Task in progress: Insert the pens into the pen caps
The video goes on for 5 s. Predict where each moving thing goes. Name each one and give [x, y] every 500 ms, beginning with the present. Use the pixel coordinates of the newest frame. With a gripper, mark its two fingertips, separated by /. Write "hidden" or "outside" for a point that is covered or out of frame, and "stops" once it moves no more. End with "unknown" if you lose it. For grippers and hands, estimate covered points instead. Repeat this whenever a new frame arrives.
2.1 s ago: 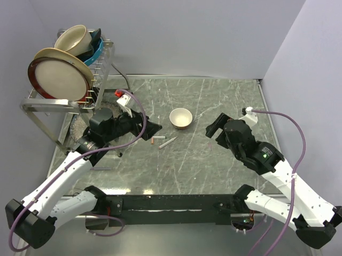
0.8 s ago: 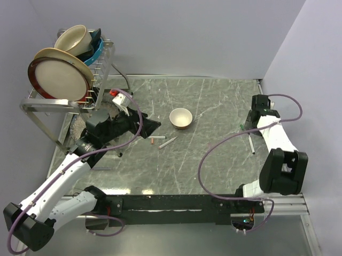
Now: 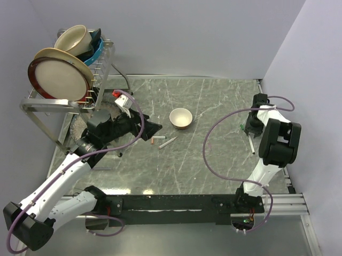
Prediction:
white marker pen: [251, 142] [249, 142] [240, 137] [215, 127] [191, 125] [186, 128] [185, 127] [184, 124] [183, 124] [187, 127] [200, 128]
robot's left gripper: [149, 117]/[161, 126] [148, 118]/[161, 127] [147, 117]/[160, 126] [153, 124]/[163, 130] [175, 133]/[182, 136] [184, 126]/[188, 129] [187, 127]/[187, 127] [186, 122]/[187, 122] [186, 125]/[186, 125] [183, 124]/[187, 127] [159, 105]/[174, 106]
robot's right gripper: [248, 135]/[254, 137] [249, 138]/[250, 138] [243, 130]/[245, 130] [210, 116]/[211, 116] [188, 115]/[189, 115] [186, 119]/[186, 119] [184, 126]/[189, 126] [184, 133]/[187, 131] [179, 131]/[181, 130] [181, 132]/[181, 131] [199, 133]/[199, 132]

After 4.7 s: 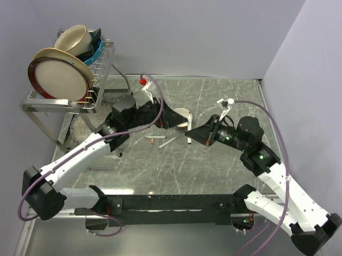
white marker pen: [189, 128] [208, 128] [219, 128] stops
robot's left gripper: [179, 116]/[187, 119] [153, 107]/[168, 108] [142, 117]/[150, 117] [146, 123]/[151, 123] [151, 127]/[156, 126] [150, 128]/[154, 128] [154, 126]/[155, 126] [155, 130]/[155, 130] [149, 127]/[149, 127] [146, 122]/[147, 122] [146, 115]/[152, 112]
robot's right gripper: [187, 132]/[187, 132] [205, 131]/[206, 131] [216, 131]/[217, 131] stops

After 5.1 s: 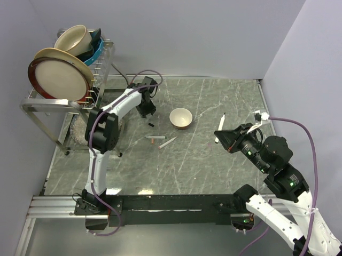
white marker pen: [220, 128] [223, 128] [224, 129] [225, 129] [228, 130] [229, 130] [214, 136] [196, 143] [188, 146] stops
black pen cap: [151, 125] [151, 125] [154, 125] [155, 125] [155, 125] [154, 125] [160, 120] [177, 127] [186, 128] [188, 125] [188, 126]
robot's left gripper: [146, 118]/[151, 115] [146, 125]/[151, 122] [149, 125]/[153, 123] [153, 124]/[156, 122] [152, 125]/[155, 124] [154, 125]/[154, 125] [158, 118]/[158, 118] [182, 129]/[182, 128] [188, 123]/[188, 123] [188, 121]/[188, 121] [189, 124]/[189, 124]
robot's right gripper: [216, 130]/[217, 130] [219, 131]/[220, 130] [219, 131]/[220, 131] [220, 132]/[221, 132] [223, 132]/[224, 132] [223, 132]/[225, 132] [215, 137]/[216, 136] [190, 150]/[190, 150] [183, 151]/[184, 150] stops

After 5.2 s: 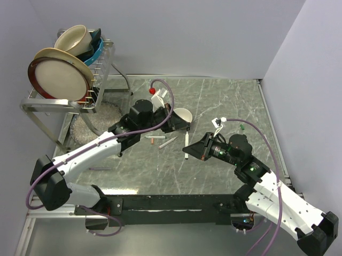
white marker pen: [187, 145] [186, 144] [186, 144] [186, 143] [186, 143] [187, 142] [188, 140] [189, 137] stops
black pen cap: [188, 127] [188, 127] [188, 126] [187, 126] [187, 126] [187, 126] [188, 124] [189, 121] stops
robot's right gripper: [183, 148]/[184, 148] [183, 148]/[184, 148] [183, 148]/[183, 148] [183, 148]/[184, 148] [184, 147]/[184, 147] [183, 146]/[184, 146] [184, 144]/[185, 144] [186, 139]/[186, 139] [185, 140]/[185, 140] [182, 142]/[185, 140] [181, 142]/[182, 141]

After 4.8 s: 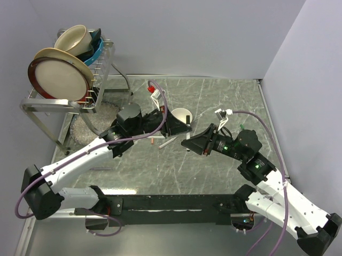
white marker pen: [188, 135] [188, 136] [188, 138] [188, 139] [185, 138] [182, 138] [180, 136] [179, 131] [182, 127] [183, 127] [185, 136]
black pen cap: [188, 119] [188, 119] [187, 122] [187, 124] [182, 123] [176, 124] [174, 122] [171, 117] [174, 114] [174, 114] [181, 122]
robot's left gripper: [191, 128]/[191, 128] [189, 127]/[192, 128] [188, 119]/[192, 121] [191, 120]/[191, 120] [188, 120]/[188, 120] [182, 120]/[182, 121] [178, 120]/[178, 120] [176, 115]/[176, 115] [180, 114]/[180, 114] [180, 111]/[180, 111] [198, 124]/[198, 124]
robot's right gripper: [182, 142]/[183, 141] [181, 143]/[181, 143] [180, 146]/[181, 145] [181, 146]/[181, 146] [179, 144]/[180, 144] [177, 144]/[177, 144] [174, 143]/[174, 142] [174, 136]/[175, 136] [176, 135]/[176, 134] [176, 132]/[176, 131] [177, 144]/[177, 144]

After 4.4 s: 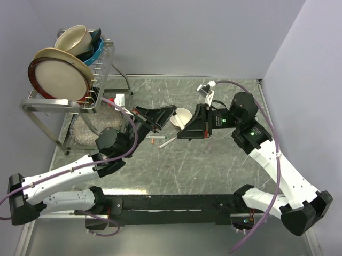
white marker pen: [182, 126] [185, 135] [187, 144] [188, 151] [184, 162] [188, 165] [192, 165] [195, 165] stops
black pen cap: [174, 113] [180, 121] [187, 130] [187, 136] [185, 148] [189, 153] [192, 154] [195, 155] stops
robot's left gripper: [180, 112]/[180, 112] [197, 122]/[198, 122] [194, 132]/[195, 132] [190, 133]/[190, 133] [188, 146]/[188, 146] [190, 152]/[190, 152] [189, 152]/[191, 152] [177, 141]/[183, 140] [156, 126]/[170, 123] [123, 152]/[131, 141] [112, 164]/[116, 153]
robot's right gripper: [176, 132]/[176, 132] [177, 143]/[177, 143] [180, 153]/[180, 152] [181, 153]/[181, 153] [188, 149]/[194, 144] [203, 139]/[214, 136] [208, 135]/[221, 135] [210, 137]/[222, 138] [204, 153]/[212, 156] [200, 149]/[207, 152] [201, 147]/[208, 151]

